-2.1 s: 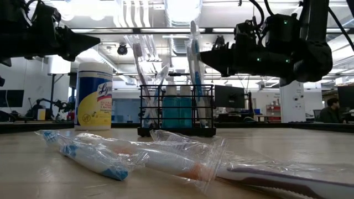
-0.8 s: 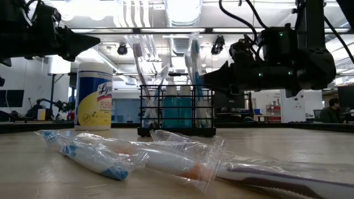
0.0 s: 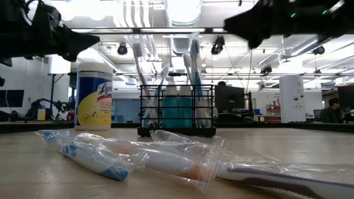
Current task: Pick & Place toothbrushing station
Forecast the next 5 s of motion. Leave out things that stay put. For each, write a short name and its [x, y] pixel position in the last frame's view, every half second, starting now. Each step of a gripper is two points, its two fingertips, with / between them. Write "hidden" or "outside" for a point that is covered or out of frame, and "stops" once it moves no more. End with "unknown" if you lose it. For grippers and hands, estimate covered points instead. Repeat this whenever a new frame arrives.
wrapped purple toothbrush: [264, 174] [264, 174] [264, 174] [264, 174] [264, 174] [264, 174] [264, 174] [264, 174] [264, 174] [252, 172] [241, 167]
wrapped orange toothbrush: [150, 156] [150, 156] [150, 156] [150, 156] [150, 156] [150, 156] [150, 156] [150, 156] [150, 156] [148, 158] [40, 169]
wrapped blue and white toothbrush: [84, 155] [84, 155] [84, 155] [84, 155] [84, 155] [84, 155] [84, 155] [84, 155] [84, 155] [84, 155] [40, 151]
robot's left gripper: [98, 43]/[98, 42] [96, 48]/[96, 48] [91, 43]/[90, 43] [93, 42]/[88, 39] [101, 33]/[96, 31] [88, 31]/[87, 30] [87, 32]/[86, 31] stops
robot's right gripper: [223, 23]/[222, 28] [254, 18]/[254, 18] [256, 37]/[256, 37] [233, 30]/[233, 30] [229, 23]/[229, 23] [273, 1]/[273, 1] outside/[233, 43] [284, 173]/[269, 157] [316, 169]/[290, 151] outside outside

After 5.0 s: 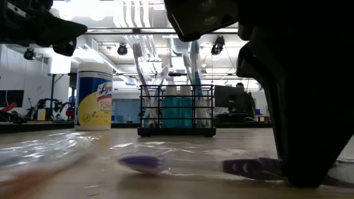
wrapped purple toothbrush: [241, 167] [224, 70] [221, 17] [210, 9] [195, 10] [187, 10] [184, 10] [184, 10] [183, 10] [153, 4] [120, 10]
robot's left gripper: [86, 33]/[85, 33] [86, 30]/[86, 30] [87, 14]/[87, 14] [104, 7]/[104, 7] outside outside outside outside outside outside outside
robot's right gripper: outside [239, 85]/[239, 84] outside outside outside outside outside outside outside outside outside

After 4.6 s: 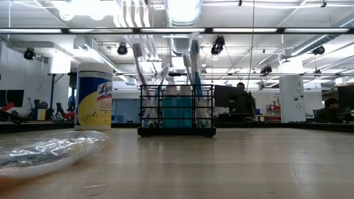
wrapped purple toothbrush: [145, 2] [114, 12] [82, 21] [83, 24] [83, 26] [83, 29] [113, 34] [144, 40] [152, 27] [120, 23] [113, 14]
robot's left gripper: outside outside outside [81, 12]/[80, 11] [84, 27]/[83, 27] [86, 14]/[85, 13] outside [150, 13]/[150, 12] outside outside outside
robot's right gripper: outside outside outside [285, 11]/[285, 11] [284, 15]/[284, 15] [284, 15]/[284, 15] [284, 15]/[284, 15] [283, 20]/[283, 20] stops

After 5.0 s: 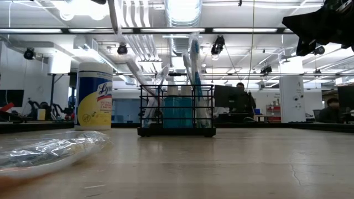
wrapped purple toothbrush: [113, 14] [121, 26] [129, 37] [141, 51] [151, 63] [149, 71] [146, 78] [145, 83] stops
robot's left gripper: outside outside [130, 16]/[130, 16] [150, 24]/[149, 23] [158, 43]/[157, 42] [154, 51]/[154, 50] [152, 44]/[148, 37] [146, 40]/[142, 32] [150, 49]/[150, 48] [149, 34]/[147, 31] [144, 12]/[138, 3]

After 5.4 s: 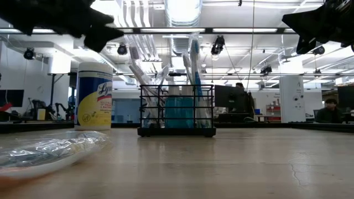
wrapped purple toothbrush: [147, 86] [147, 86] [148, 86] [148, 86] [150, 81] [151, 76] [153, 85] [152, 87] stops
robot's left gripper: [121, 29]/[112, 17] [124, 55]/[119, 44] [134, 61]/[130, 53] [133, 61]/[132, 60] [138, 41]/[138, 41] [137, 38]/[137, 38] [139, 45]/[139, 45] [138, 41]/[136, 39] [115, 6]/[111, 1] [80, 10]/[80, 10] [84, 41]/[84, 41]

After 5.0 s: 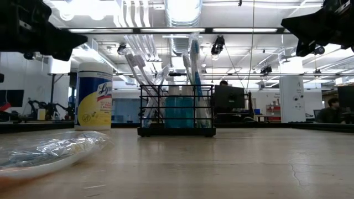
wrapped blue and white toothbrush: [45, 153] [45, 153] [45, 153] [45, 153] [45, 153] [45, 153] [45, 153] [45, 153] [51, 151] [60, 98] [69, 40]
robot's left gripper: [84, 41]/[84, 41] [84, 49]/[84, 49] [83, 36]/[83, 36] [97, 9]/[97, 9] [98, 32]/[97, 30] [75, 65]/[77, 51] [78, 113]/[85, 109] [76, 139]/[84, 138] [72, 166]/[74, 170] [90, 126]/[90, 126] outside
robot's right gripper: [282, 22]/[282, 22] [281, 25]/[281, 25] [281, 26]/[281, 26] [282, 26]/[282, 26] [287, 20]/[287, 20] [288, 24]/[288, 24] [290, 24]/[290, 24] stops

